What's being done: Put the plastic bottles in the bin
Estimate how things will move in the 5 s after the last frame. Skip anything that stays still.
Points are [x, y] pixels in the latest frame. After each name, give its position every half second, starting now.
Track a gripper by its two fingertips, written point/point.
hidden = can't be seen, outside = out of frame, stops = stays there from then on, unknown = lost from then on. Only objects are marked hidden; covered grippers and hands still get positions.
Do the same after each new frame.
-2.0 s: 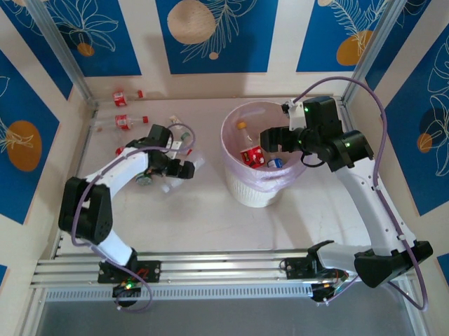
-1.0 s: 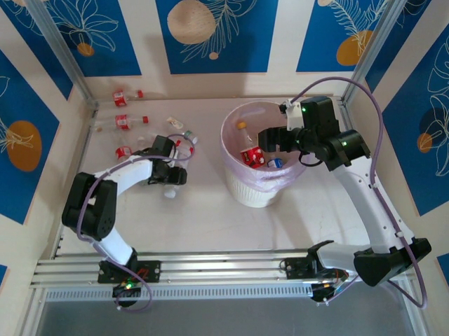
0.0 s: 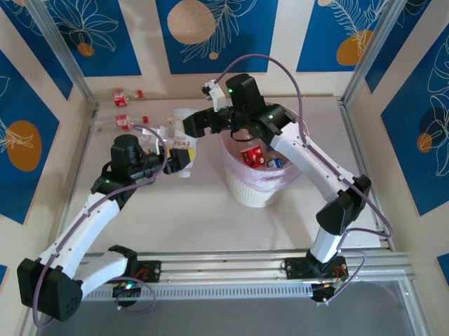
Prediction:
clear bottle with white label: [185, 141] [188, 139] [197, 120] [219, 105] [276, 108] [275, 137] [269, 147] [266, 150] [266, 150] [266, 151] [271, 152]
robot's left gripper: [183, 150]/[192, 152] [187, 148]/[195, 150] [183, 148]/[197, 152] [182, 153]/[196, 155] [178, 158]/[194, 154] [176, 160]/[193, 156] [176, 160]/[193, 156] [174, 160]/[191, 156] [171, 159]/[189, 154] [166, 154]/[185, 148] [161, 154]/[180, 148]
robot's right gripper: [184, 126]/[202, 119] [177, 125]/[191, 121] [179, 116]/[191, 112] [210, 89]/[224, 83] [269, 100]/[285, 98] [269, 128]/[284, 125] [259, 139]/[276, 135] [253, 139]/[277, 135] [251, 132]/[277, 127] [255, 130]/[268, 127] [252, 136]/[264, 134]

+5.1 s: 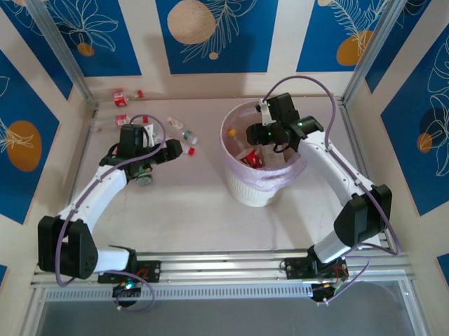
large cola bottle with red label: [123, 150] [123, 150] [123, 150] [123, 150] [123, 153] [138, 136] [171, 129] [179, 128] [184, 125] [202, 90] [260, 104]
Qoo bottle with colourful label: [143, 162] [143, 162] [143, 162] [144, 162] [152, 162] stops
robot's left gripper: [159, 155]/[178, 148] [120, 157]/[141, 145] [115, 161]/[131, 150] [117, 165]/[132, 153] [119, 166]/[130, 158] [136, 149]/[147, 142] [171, 141]/[179, 138] [185, 140]/[192, 139] [185, 139]/[194, 139] [177, 144]/[190, 143] [157, 155]/[172, 147]
robot's right gripper: [252, 136]/[265, 134] [253, 129]/[273, 125] [259, 137]/[280, 134] [260, 136]/[281, 134] [259, 136]/[281, 134] [241, 126]/[262, 121] [186, 121]/[206, 113] [172, 119]/[189, 115] [175, 116]/[185, 114] [192, 80]/[202, 77] [252, 94]/[263, 92]

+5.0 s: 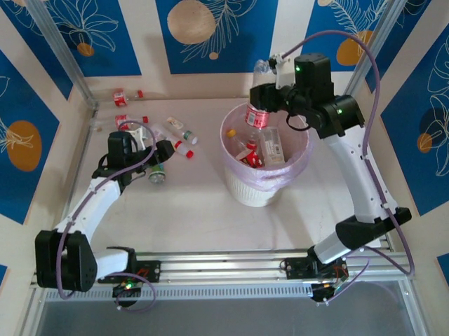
large cola bottle with red label: [260, 104] [260, 131] [259, 142] [257, 143] stops
Qoo bottle with colourful label: [156, 162] [156, 162] [156, 162] [156, 162] [156, 162] [156, 162] [156, 162] [156, 162] [156, 162] [156, 162] [163, 153]
robot's left gripper: [157, 154]/[172, 147] [145, 164]/[162, 156] [141, 171]/[159, 164] [142, 171]/[160, 164] [142, 170]/[161, 163] [141, 161]/[160, 155] [128, 123]/[151, 118] [135, 152]/[156, 146] [142, 170]/[164, 163] [151, 173]/[165, 169] [153, 164]/[163, 161]
robot's right gripper: [252, 93]/[262, 91] [253, 128]/[263, 126] [248, 140]/[258, 138] [247, 131]/[264, 126] [249, 132]/[258, 129] [247, 134]/[259, 131] [249, 124]/[268, 119] [255, 132]/[274, 129] [253, 131]/[273, 129] [256, 131]/[278, 129] [261, 133]/[284, 131]

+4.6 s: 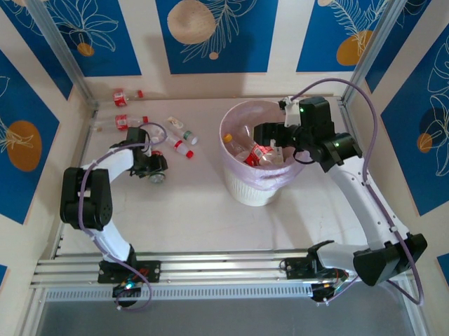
large cola bottle with red label: [258, 146] [258, 146] [258, 146] [258, 146] [258, 146] [258, 146] [258, 146] [258, 146] [257, 148] [252, 154] [252, 153]
Qoo bottle with colourful label: [156, 162] [165, 150] [176, 136] [183, 128] [184, 129] [184, 129] [198, 98] [247, 102] [274, 121] [275, 131] [271, 139]
robot's left gripper: [152, 173]/[164, 169] [155, 162]/[164, 159] [174, 146]/[180, 146] [185, 144]/[188, 145] [185, 145]/[189, 147] [182, 146]/[191, 149] [184, 154]/[192, 157] [180, 159]/[192, 156] [172, 164]/[186, 156] [171, 167]/[184, 157] [171, 169]/[184, 158]
robot's right gripper: [257, 132]/[279, 130] [260, 134]/[283, 131] [228, 126]/[248, 121] [182, 112]/[203, 107] [173, 115]/[189, 112] [176, 114]/[186, 112] [186, 86]/[197, 83] [242, 76]/[254, 73] [269, 104]/[281, 100] [267, 111]/[279, 108] [250, 129]/[268, 121]

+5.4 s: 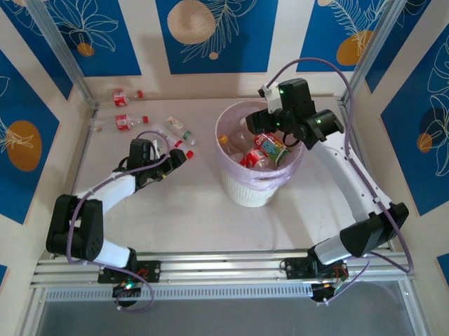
white bottle with red cap: [172, 140] [172, 140] [172, 140] [171, 141] [167, 145] [164, 149] [161, 153] [161, 152] [172, 138] [178, 140] [178, 132]
robot's left gripper: [171, 169]/[185, 158] [170, 169]/[184, 158] [165, 159]/[181, 146] [159, 149]/[176, 136] [161, 154]/[176, 142] [158, 163]/[172, 151] [159, 166]/[166, 159] [160, 163]/[167, 158] [177, 149]/[177, 149] [179, 153]/[180, 153] [178, 147]/[179, 147]
robot's right gripper: [252, 121]/[271, 113] [251, 131]/[260, 127] [246, 127]/[262, 122] [254, 122]/[276, 116] [257, 127]/[279, 122] [258, 128]/[280, 124] [258, 129]/[280, 125] [259, 131]/[281, 128] [214, 130]/[235, 121] [170, 121]/[191, 114] [165, 120]/[181, 117]

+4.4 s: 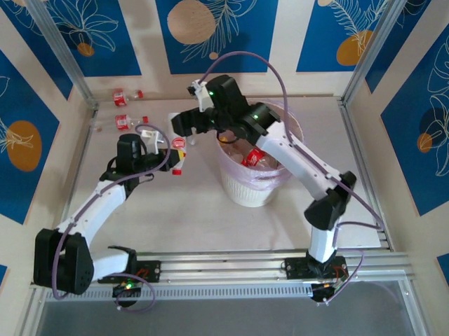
white bottle with red cap: [177, 142] [178, 133] [179, 125] [185, 119] [214, 125] [243, 130] [249, 137] [248, 144] [242, 162] stops
robot's left gripper: [180, 154]/[181, 154] [178, 146]/[179, 146] [172, 146]/[188, 148] [175, 151]/[189, 155] [174, 158]/[190, 157] [168, 157]/[187, 150] [168, 159]/[187, 151] [167, 157]/[187, 149] [168, 155]/[188, 148] [168, 145]/[187, 136] [168, 138]/[187, 128]
robot's right gripper: [176, 124]/[196, 116] [164, 120]/[184, 115] [168, 119]/[178, 117] [175, 93]/[186, 90] [236, 73]/[249, 69] [246, 108]/[257, 107] [245, 118]/[256, 120] [242, 118]/[261, 120] [241, 119]/[252, 118] [239, 132]/[254, 130] [247, 124]/[267, 123]

